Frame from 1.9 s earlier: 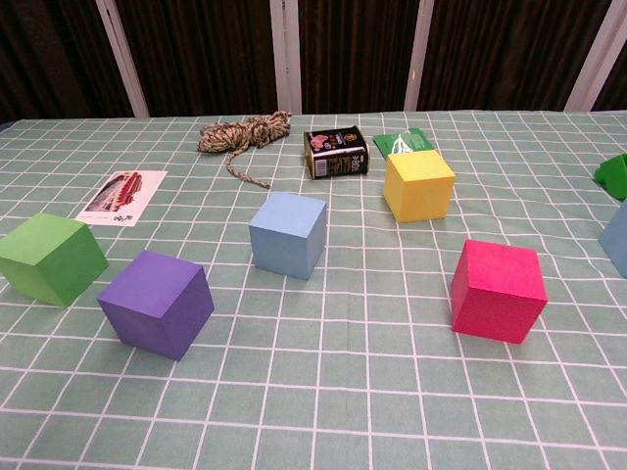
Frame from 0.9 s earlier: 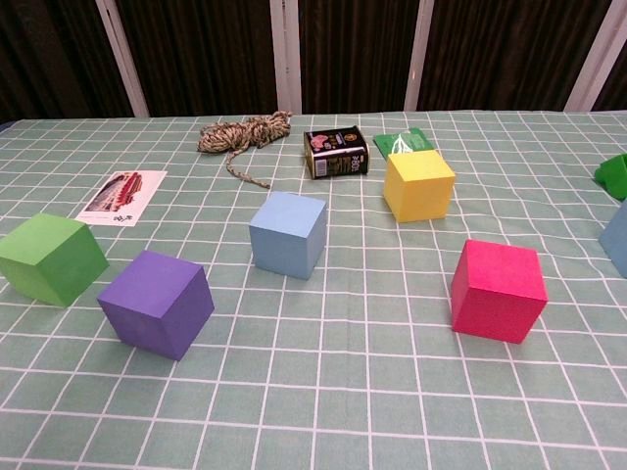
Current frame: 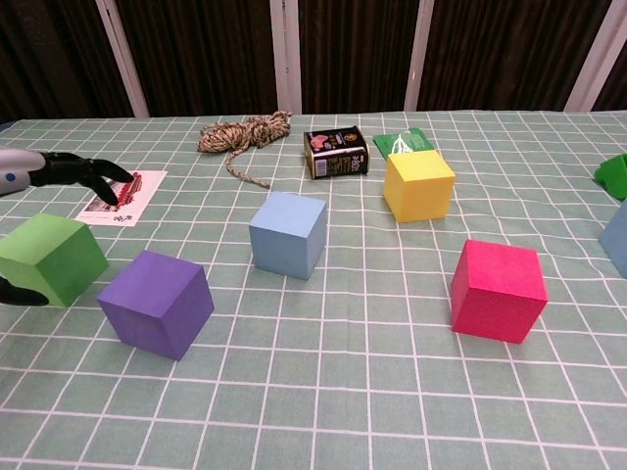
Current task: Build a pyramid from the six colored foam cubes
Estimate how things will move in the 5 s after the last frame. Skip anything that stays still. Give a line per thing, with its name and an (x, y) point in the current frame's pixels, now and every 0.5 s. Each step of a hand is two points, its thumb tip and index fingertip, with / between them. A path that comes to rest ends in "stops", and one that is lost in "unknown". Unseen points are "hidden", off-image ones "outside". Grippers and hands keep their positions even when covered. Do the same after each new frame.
purple foam cube: (157, 304) (157, 304) (160, 296) (167, 249) (182, 205) (204, 213) (225, 226) (238, 235) stops
left robot hand: (46, 301)/(131, 179) (103, 326)/(185, 211) (143, 325)/(214, 213) (164, 274)/(218, 165) (183, 225)/(226, 131) (206, 229)/(246, 147) (229, 242)/(270, 160) (243, 251)/(283, 168) (243, 256)/(279, 170) (243, 255)/(279, 168) (241, 253)/(274, 167)

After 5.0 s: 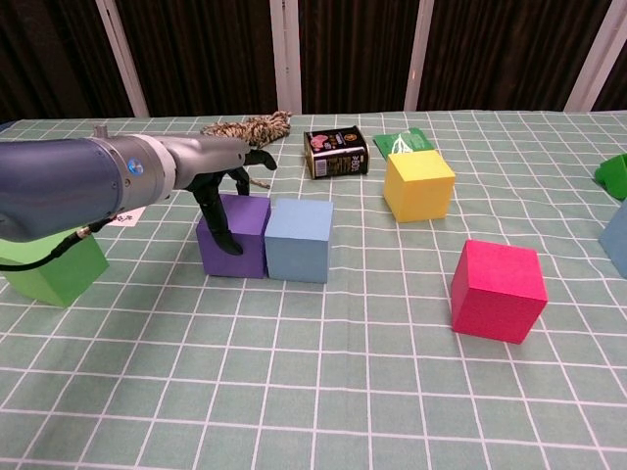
purple foam cube: (234, 236) (246, 238) (257, 239) (264, 240) stops
light blue foam cube: (299, 240) (309, 241) (319, 242) (326, 241) stops
left robot hand: (241, 253)/(274, 167) (254, 255)/(287, 170) (266, 257)/(297, 171) (273, 258)/(302, 171) (276, 258)/(303, 171) (276, 260)/(303, 173) (269, 265)/(300, 180) (263, 244)/(296, 153) (214, 209)/(251, 103) (64, 206)/(108, 78) outside

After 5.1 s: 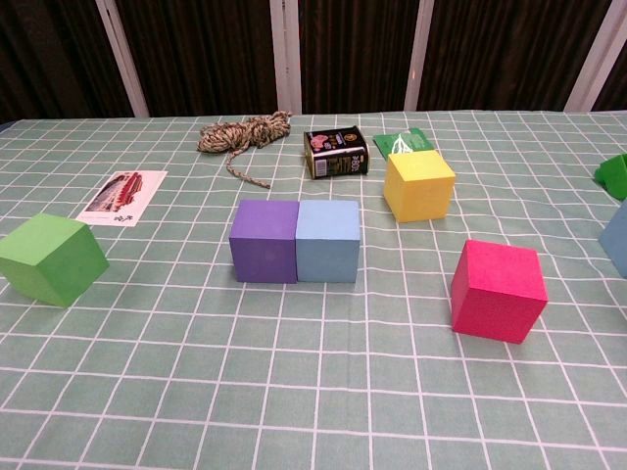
red foam cube: (497, 291) (497, 291) (497, 291) (496, 291) (491, 281) (495, 242) (472, 225) (445, 229) (433, 233) (420, 237) (407, 236)
right robot hand: outside (605, 311)/(553, 183) (521, 309)/(487, 197) (505, 315)/(477, 209) (497, 297)/(474, 199) (504, 257)/(471, 164) (485, 237)/(439, 154) (457, 240)/(414, 158) (441, 243)/(403, 162) (427, 247)/(390, 165) (413, 247)/(381, 164)

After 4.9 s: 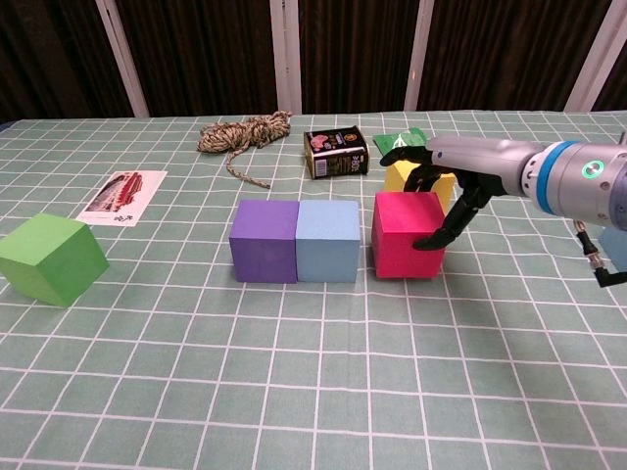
red foam cube: (409, 235) (401, 239) (395, 240) (391, 242) stops
right robot hand: (414, 246)/(382, 163) (406, 250)/(374, 167) (399, 251)/(369, 169) (394, 253)/(365, 172) (393, 254)/(365, 173) (391, 255)/(364, 174) (390, 253)/(362, 173) (389, 248)/(361, 168) (391, 256)/(360, 174) (391, 254)/(355, 161) (476, 227)/(436, 127)

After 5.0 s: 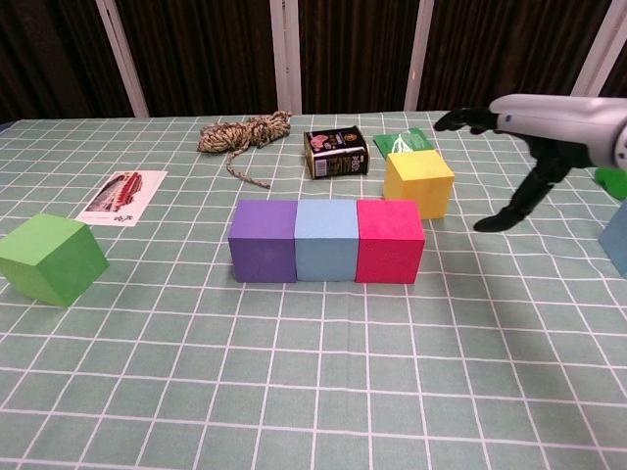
yellow foam cube: (418, 184) (418, 184) (418, 184) (418, 184) (418, 184) (418, 184) (418, 184) (421, 190) (448, 140) (446, 117) (386, 149)
right robot hand: (476, 227)/(436, 127) (562, 226)/(523, 117) (559, 210)/(520, 116) (520, 187)/(478, 109) (478, 175)/(441, 100) (454, 195)/(411, 128) (436, 198)/(396, 132) (434, 202)/(399, 134) (461, 154)/(427, 77) (463, 131)/(417, 42) (404, 164)/(357, 70)

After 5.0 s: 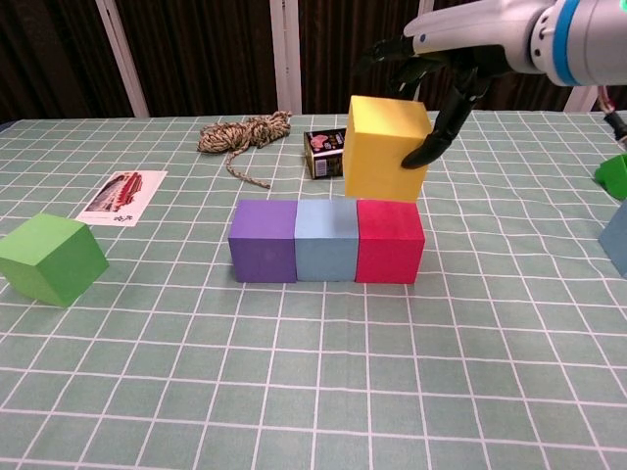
yellow foam cube: (386, 149) (367, 167) (357, 181) (355, 184) (351, 182) (354, 183) (359, 184) (350, 182) (347, 182) (350, 186) (354, 189)
right robot hand: (404, 164)/(357, 70) (382, 182)/(338, 92) (370, 195)/(328, 110) (367, 199)/(329, 114) (364, 196)/(326, 109) (366, 197)/(325, 112) (371, 198)/(330, 116) (363, 197)/(322, 111) (361, 197)/(318, 109) (364, 201)/(321, 114) (367, 203)/(324, 118)

